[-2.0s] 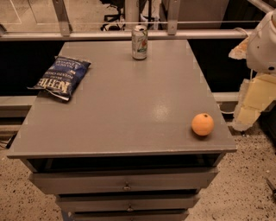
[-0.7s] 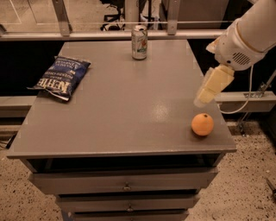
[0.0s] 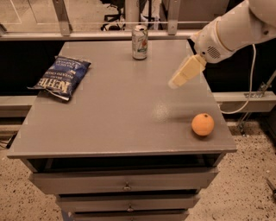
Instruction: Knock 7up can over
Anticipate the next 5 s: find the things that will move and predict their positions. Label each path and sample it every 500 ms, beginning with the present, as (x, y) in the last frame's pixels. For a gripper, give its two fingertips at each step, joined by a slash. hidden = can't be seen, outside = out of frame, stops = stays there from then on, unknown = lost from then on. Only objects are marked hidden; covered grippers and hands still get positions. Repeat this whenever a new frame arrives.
7up soda can: (140, 42) (140, 42) (140, 42) (140, 42) (140, 42) (140, 42) (140, 42) (140, 42) (139, 42) (141, 42) (146, 43)
robot gripper with yellow fingers: (172, 85)/(191, 37) (171, 84)/(191, 36) (157, 78)/(180, 33) (143, 71)/(170, 33) (133, 62)/(158, 34) (129, 57)/(152, 34) (127, 54)/(147, 34) (127, 48)/(143, 35) (130, 45)/(141, 36) (133, 45)/(143, 36) (139, 48)/(148, 37)

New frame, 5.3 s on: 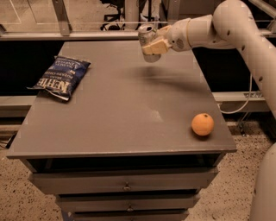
7up soda can: (149, 43) (154, 54) (157, 62) (158, 67) (156, 74) (153, 81) (150, 84) (145, 83) stops
robot gripper with yellow fingers: (143, 50)/(151, 37) (150, 63)/(153, 46) (157, 71)/(154, 52) (160, 77)/(153, 57) (159, 84)/(148, 65) (158, 90)/(144, 72) (161, 95)/(139, 73) (169, 98)/(132, 70) (173, 98)/(130, 65) (173, 97)/(136, 61) (177, 93)/(154, 50)

